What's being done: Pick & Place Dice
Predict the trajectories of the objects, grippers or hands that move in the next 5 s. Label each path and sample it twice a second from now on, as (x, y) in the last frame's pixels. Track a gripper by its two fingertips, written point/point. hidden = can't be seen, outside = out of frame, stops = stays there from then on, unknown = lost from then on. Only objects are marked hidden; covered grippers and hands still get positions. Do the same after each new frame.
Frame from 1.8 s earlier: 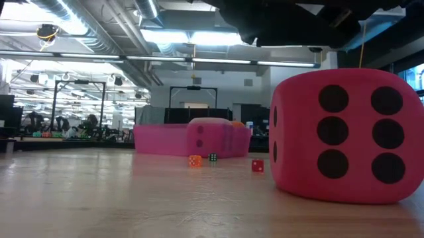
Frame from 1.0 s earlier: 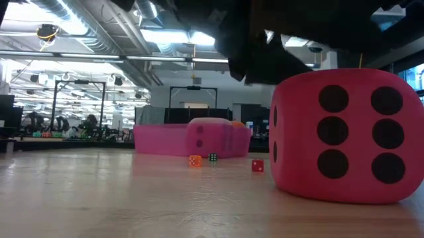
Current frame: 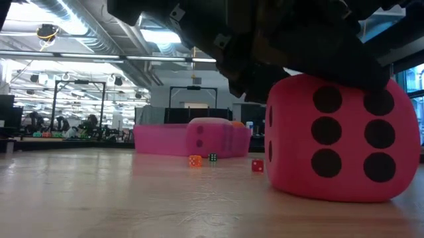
large pinkish-red foam die: (343, 136) (341, 136) (341, 136) (327, 134) (274, 96) (199, 51) (173, 83) (177, 112) (183, 116) (183, 117) (182, 119)
robot's left gripper: (329, 98)/(393, 47) (326, 106)/(388, 61) (325, 109)/(384, 67) (324, 105)/(380, 71) (277, 45)/(305, 20) (196, 35)/(212, 32) (169, 86)/(186, 90) (174, 114)/(193, 112) (184, 110)/(202, 106) (182, 111)/(200, 111) (179, 112)/(197, 113)
robot's right gripper: outside outside outside outside outside outside outside (276, 5)/(275, 7) (253, 51)/(253, 51) (240, 69)/(240, 70) (237, 65)/(238, 66)

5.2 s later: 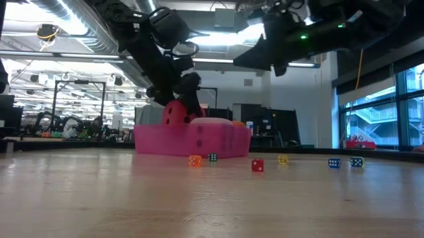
large pinkish-red foam die: (184, 119) (185, 119) (182, 117) (179, 116) (180, 114) (184, 110) (187, 109) (189, 109) (186, 115) (186, 120) (184, 129)
large pale pink foam die: (211, 138) (213, 138) (213, 138) (213, 138) (213, 138) (213, 138) (216, 138) (218, 138) stops
robot's left gripper: (184, 113)/(201, 112) (185, 113)/(203, 111) (186, 112)/(203, 110) (184, 112)/(202, 112) (181, 110)/(204, 104) (184, 109)/(208, 101) (189, 110)/(213, 98) (191, 102)/(213, 90) (187, 110)/(208, 100) (192, 98)/(211, 85) (187, 98)/(206, 88)
robot's right gripper: (232, 64)/(233, 64) (200, 94)/(200, 94) (198, 119)/(198, 119) (200, 111)/(200, 111) (208, 104)/(208, 104) (183, 85)/(183, 85) (185, 95)/(185, 95) (188, 108)/(188, 108) (183, 103)/(183, 103) (188, 113)/(188, 113) (188, 83)/(188, 83)

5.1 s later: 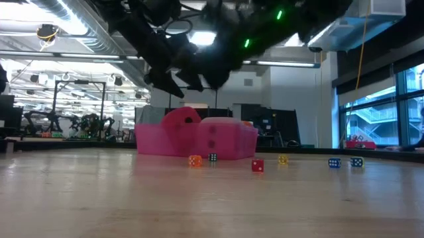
large pinkish-red foam die: (184, 129) (184, 129) (184, 132) (187, 134) (190, 134) (191, 134) (183, 137) stops
robot's left gripper: (186, 96)/(204, 88) (165, 99)/(181, 104) (172, 110)/(187, 112) (180, 99)/(188, 109) (193, 100)/(204, 107) (191, 92)/(204, 99) (170, 101)/(179, 110) (175, 98)/(189, 108) (178, 118)/(189, 126) (188, 116)/(195, 122) (192, 114)/(200, 119)
robot's right gripper: (193, 72)/(193, 72) (233, 101)/(233, 101) (226, 116)/(226, 116) (226, 115)/(226, 115) (226, 116)/(226, 116) (226, 116)/(226, 116) (226, 116)/(226, 116) (225, 116)/(225, 116) (224, 118)/(224, 118) (223, 119)/(223, 119) (245, 105)/(245, 105)

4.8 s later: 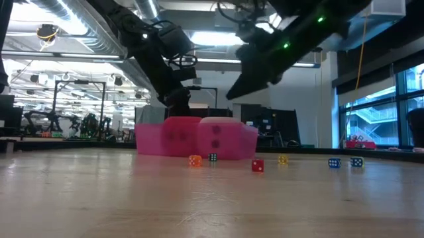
large pinkish-red foam die: (184, 136) (184, 136) (186, 135) (187, 136) (187, 136) (183, 136) (176, 136) stops
large pale pink foam die: (221, 138) (221, 138) (223, 138) (224, 138) (225, 138) (219, 138) (210, 138) stops
robot's left gripper: (189, 117)/(196, 122) (197, 111)/(204, 116) (195, 114)/(203, 122) (208, 121)/(216, 129) (214, 107)/(222, 115) (208, 127)/(216, 134) (214, 124)/(222, 133) (211, 99)/(219, 109) (206, 37)/(216, 33) (190, 53)/(201, 46) (187, 52)/(200, 46)
robot's right gripper: (228, 99)/(228, 99) (262, 125)/(262, 125) (266, 138)/(266, 138) (256, 150)/(256, 150) (253, 147)/(253, 147) (248, 145)/(248, 145) (244, 143)/(244, 143) (275, 99)/(275, 99) (342, 62)/(337, 66) (353, 98)/(322, 109) (362, 103)/(312, 110)

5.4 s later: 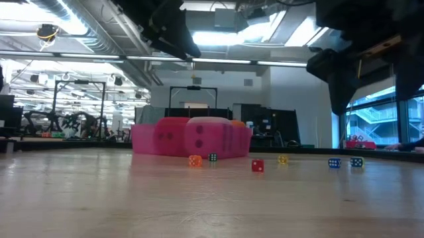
robot's right gripper: (403, 98)/(338, 113) outside/(400, 108) outside/(390, 81) outside/(393, 73) (423, 49)/(358, 74) outside/(389, 84) outside outside outside outside outside

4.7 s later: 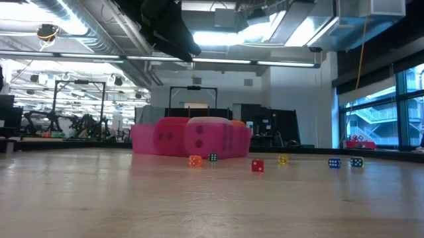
robot's left gripper: (193, 53)/(200, 41) (193, 53)/(200, 41) (193, 53)/(200, 41) (193, 53)/(200, 41) (193, 53)/(200, 41) (193, 53)/(200, 41) (193, 53)/(200, 41) (193, 53)/(200, 41) (193, 53)/(200, 41) (196, 48)/(205, 34) (197, 48)/(205, 30)

